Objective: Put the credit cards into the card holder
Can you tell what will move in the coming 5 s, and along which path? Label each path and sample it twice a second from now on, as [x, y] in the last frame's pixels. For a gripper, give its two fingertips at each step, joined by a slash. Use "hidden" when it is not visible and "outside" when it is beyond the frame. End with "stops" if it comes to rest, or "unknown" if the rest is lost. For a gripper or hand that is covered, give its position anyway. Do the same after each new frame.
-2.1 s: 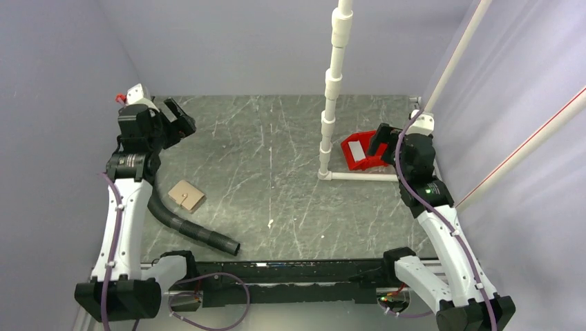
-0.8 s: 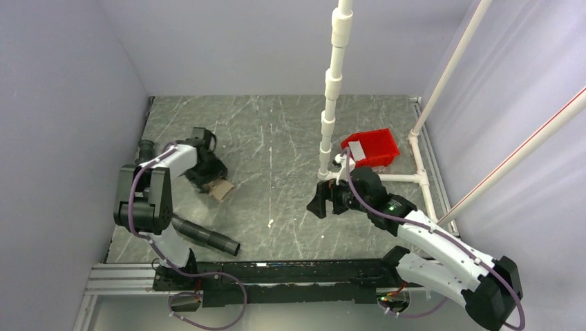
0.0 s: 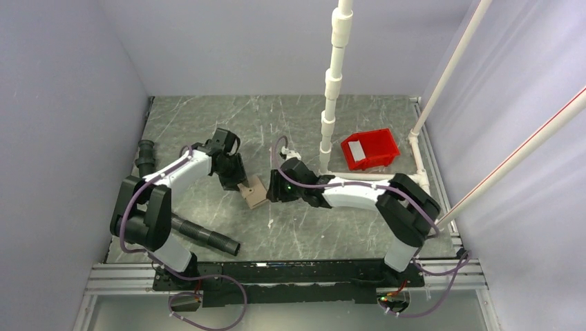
tan card holder: [253, 192] [254, 192] [252, 188] [250, 179] [252, 170] [254, 162] [246, 156] [239, 153] [234, 154] [226, 159] [223, 161]
robot's left gripper: [240, 189]/[248, 185] [237, 201]/[240, 199] [243, 198]/[244, 197] [231, 187]/[239, 179] [245, 171]/[251, 165] [251, 161]/[252, 160] [241, 155]/[241, 155] [226, 154]/[226, 154] [227, 152]/[236, 146] [219, 168]/[229, 161] [212, 157]/[222, 150]
robot's right gripper: [267, 196]/[278, 194] [256, 189]/[269, 187] [258, 187]/[259, 187] [255, 180]/[256, 180] [256, 167]/[256, 166] [257, 160]/[257, 160] [251, 154]/[251, 154] [250, 143]/[250, 143] [239, 153]/[240, 153] [231, 155]/[231, 155] [227, 158]/[228, 158]

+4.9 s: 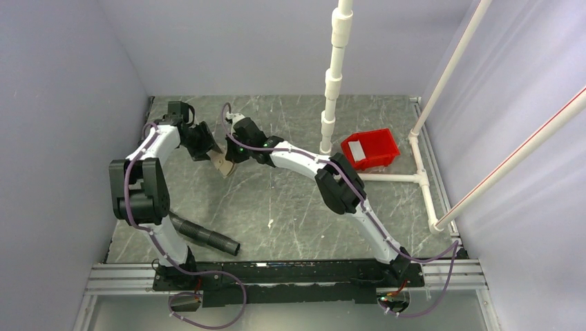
robot's left gripper: [211, 158]/[221, 151] [218, 164]/[224, 160] [220, 164]/[220, 164] [205, 177]/[205, 177] [206, 167]/[206, 167] [207, 168]/[207, 168] [207, 169]/[207, 169] [201, 177]/[201, 177] [191, 184]/[203, 176] [213, 173]/[215, 171] [209, 183]/[209, 183]
robot's right gripper: [228, 158]/[228, 158] [228, 160]/[229, 160] [230, 160]/[230, 160] [231, 166]/[242, 163] [226, 178]/[239, 163] [214, 173]/[226, 161] [220, 170]/[225, 165] [231, 154]/[231, 154] [239, 160]/[239, 160] [234, 166]/[240, 163] [238, 165]/[241, 165]

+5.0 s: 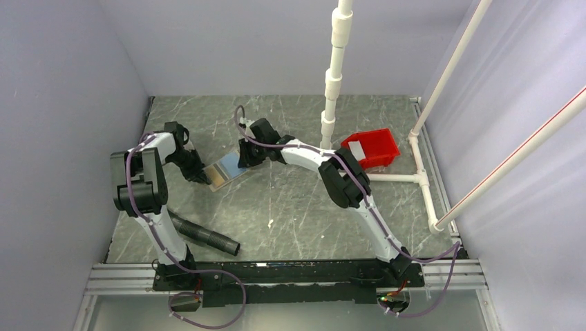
robot's left gripper: [209, 183]/[209, 183] [204, 183]/[210, 179] [199, 176]/[208, 171] [207, 177]/[210, 175] [207, 177]/[209, 176] [208, 177]/[209, 176] [207, 177]/[209, 176] [201, 179]/[209, 174] [213, 164]/[228, 158] [217, 162]/[231, 156] [221, 162]/[236, 156]
robot's right gripper: [239, 167]/[241, 167] [238, 175]/[242, 173] [230, 165]/[239, 160] [223, 173]/[229, 171] [221, 176]/[225, 175] [221, 176]/[223, 175] [219, 176]/[222, 176] [230, 180]/[237, 176] [298, 194]/[310, 186] [354, 159]/[375, 164] [342, 134]/[362, 139]

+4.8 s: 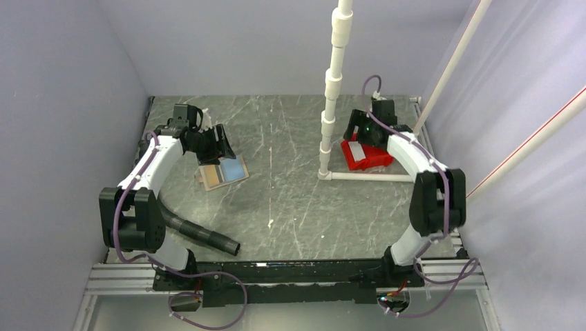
grey card with black stripe: [356, 151] [356, 151] [357, 150] [358, 148] [359, 147] [334, 153] [301, 162] [268, 171] [266, 161] [232, 148] [218, 169]
robot's left gripper: [220, 162]/[235, 156] [222, 162]/[236, 156] [222, 162]/[237, 156] [223, 162]/[237, 156] [223, 162]/[237, 156] [227, 164]/[243, 157] [237, 175]/[250, 166] [236, 159]/[243, 159] [261, 165]/[261, 166] [235, 145]/[235, 145] [213, 177]/[213, 177]
robot's right gripper: [345, 136]/[365, 142] [345, 144]/[365, 149] [342, 145]/[360, 150] [347, 143]/[356, 147] [355, 144]/[357, 145] [360, 141]/[360, 141] [312, 202]/[312, 202] [264, 168]/[264, 168] [265, 151]/[265, 151] [256, 158]/[270, 152] [232, 164]/[232, 164]

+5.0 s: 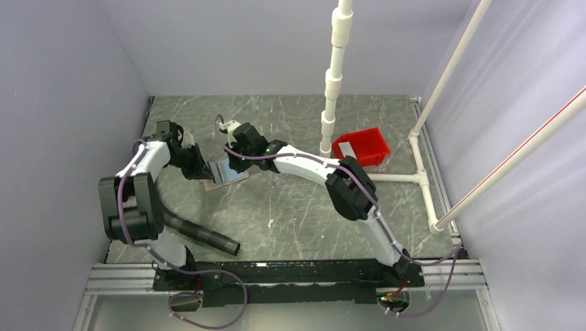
grey card with black stripe: [218, 172] [222, 173] [223, 172] [225, 171] [227, 170] stops

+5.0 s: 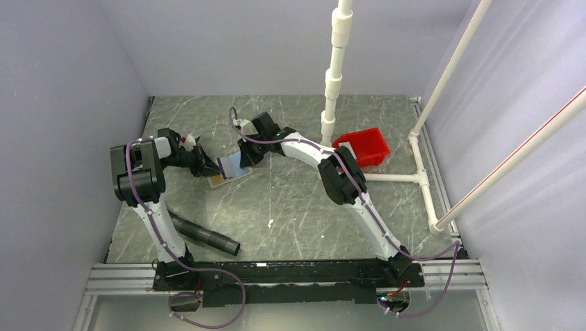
robot's right gripper: [242, 167]/[242, 166] [242, 167]/[242, 167] [243, 164]/[243, 164] [251, 160]/[255, 158] [245, 163]/[252, 159] [247, 162]/[250, 160] [247, 162]/[249, 160] [248, 161]/[249, 160] [245, 163]/[248, 161] [244, 165]/[251, 161] [235, 169]/[241, 165]

